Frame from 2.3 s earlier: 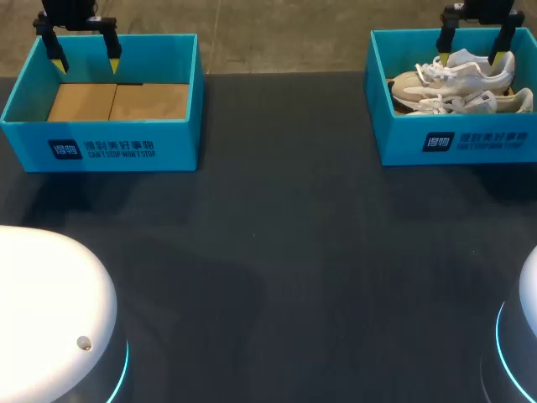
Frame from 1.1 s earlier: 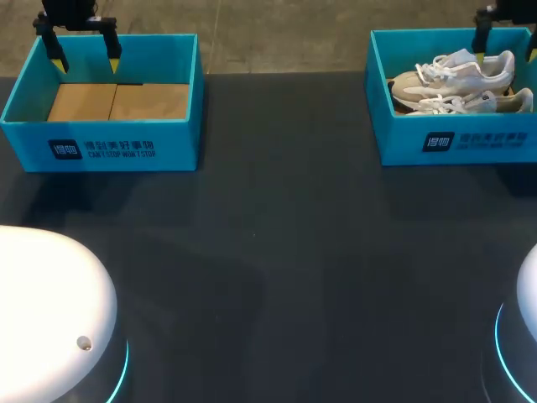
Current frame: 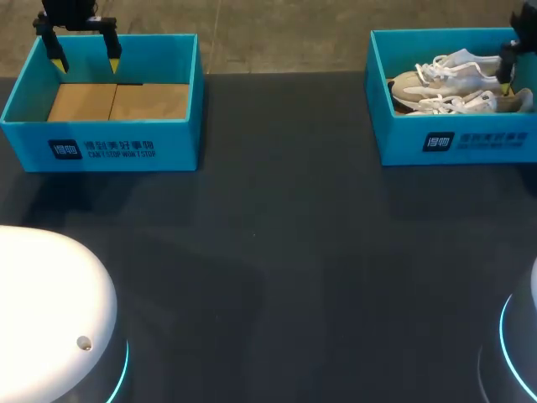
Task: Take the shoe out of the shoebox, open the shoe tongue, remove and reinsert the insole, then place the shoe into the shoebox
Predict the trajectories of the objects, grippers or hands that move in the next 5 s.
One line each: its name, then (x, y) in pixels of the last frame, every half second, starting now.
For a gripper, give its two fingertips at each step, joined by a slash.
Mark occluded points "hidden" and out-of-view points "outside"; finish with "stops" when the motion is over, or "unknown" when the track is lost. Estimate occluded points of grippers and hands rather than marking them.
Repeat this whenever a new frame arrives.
white sneaker: (466, 113) (466, 113) (466, 113) (466, 113) (467, 113) (467, 113) (468, 106) (471, 94) (476, 76) (481, 58) (476, 42)
robot's right gripper: (506, 91)/outside (512, 95)/outside (519, 103)/outside (515, 112)/outside (509, 119)/outside (516, 125)/(534, 122) (521, 111)/(529, 109) (535, 90)/outside outside outside outside

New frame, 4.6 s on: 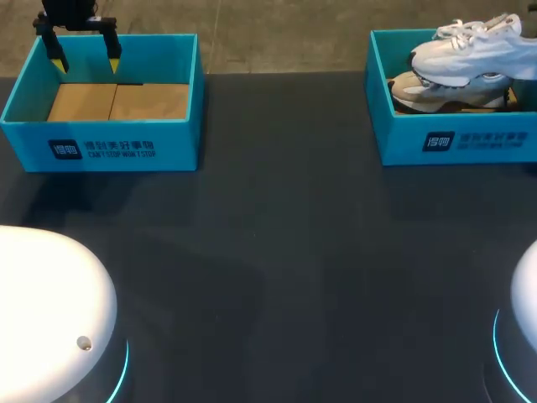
white sneaker: (482, 54) (475, 39) (450, 55) (432, 79) (406, 102) (371, 134) (319, 195) (293, 229) (282, 243) (273, 258) (266, 273)
robot's right gripper: outside outside (531, 55)/outside (511, 83)/(520, 83) (512, 86)/(521, 85) (457, 135)/(466, 134) (403, 192)/(411, 192) (376, 230)/(384, 230) (372, 235)/(380, 235) (355, 254)/(362, 254) (345, 270)/(353, 271)

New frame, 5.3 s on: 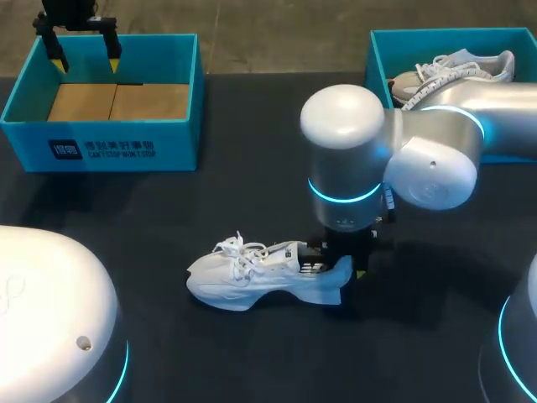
robot's right gripper: (348, 274)/(355, 274) (333, 272)/(369, 274) (326, 246)/(374, 248) (343, 228)/(388, 220) (356, 234)/(391, 217) (389, 230)/(409, 208) (399, 237)/(409, 216) (397, 257)/(404, 225) (398, 281)/(403, 242) (400, 285)/(402, 246) (398, 289)/(400, 253)

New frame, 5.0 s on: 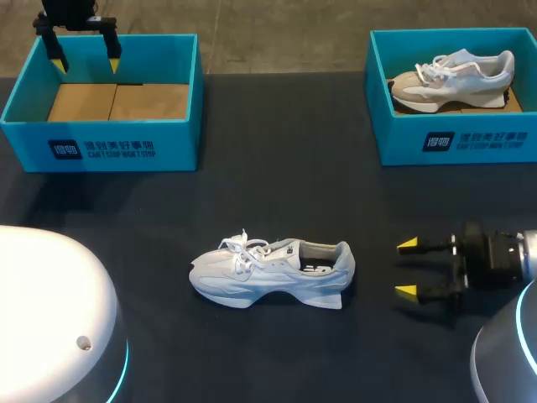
robot's left gripper: (69, 70)/(112, 69) (69, 70)/(112, 69) (69, 70)/(112, 69) (69, 70)/(112, 69) (69, 70)/(112, 69) (69, 70)/(112, 69) (69, 70)/(112, 69) (90, 75)/(135, 71) (126, 106)/(173, 103) (130, 107)/(177, 104) (174, 155)/(226, 150)
robot's right gripper: (398, 289)/(400, 253) (368, 297)/(371, 260) (342, 300)/(347, 263) (329, 297)/(334, 261) (323, 297)/(327, 260) (317, 297)/(321, 261) stops

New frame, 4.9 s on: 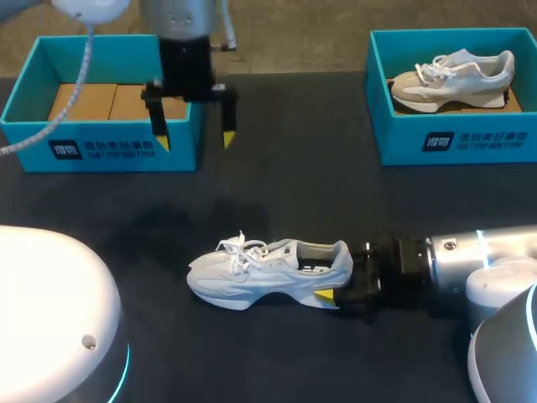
robot's left gripper: (170, 146)/(221, 142) (205, 202)/(257, 199) (231, 216)/(282, 214) (246, 234)/(297, 232) (259, 246)/(307, 248) (263, 254)/(303, 259) (268, 257)/(292, 261) (270, 254)/(287, 257) (269, 252)/(276, 253) (257, 248)/(259, 248) (234, 245)/(236, 245)

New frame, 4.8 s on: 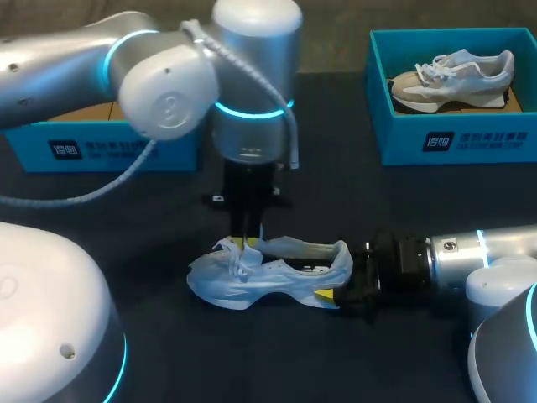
robot's left gripper: (243, 246)/(246, 246) (224, 244)/(227, 244) (209, 254)/(211, 254) (200, 265)/(202, 264) (187, 259)/(213, 254) (193, 232)/(228, 233) (227, 222)/(230, 224) (235, 222)/(236, 223) (254, 226)/(254, 226) (262, 229)/(262, 229) (271, 245)/(270, 246)

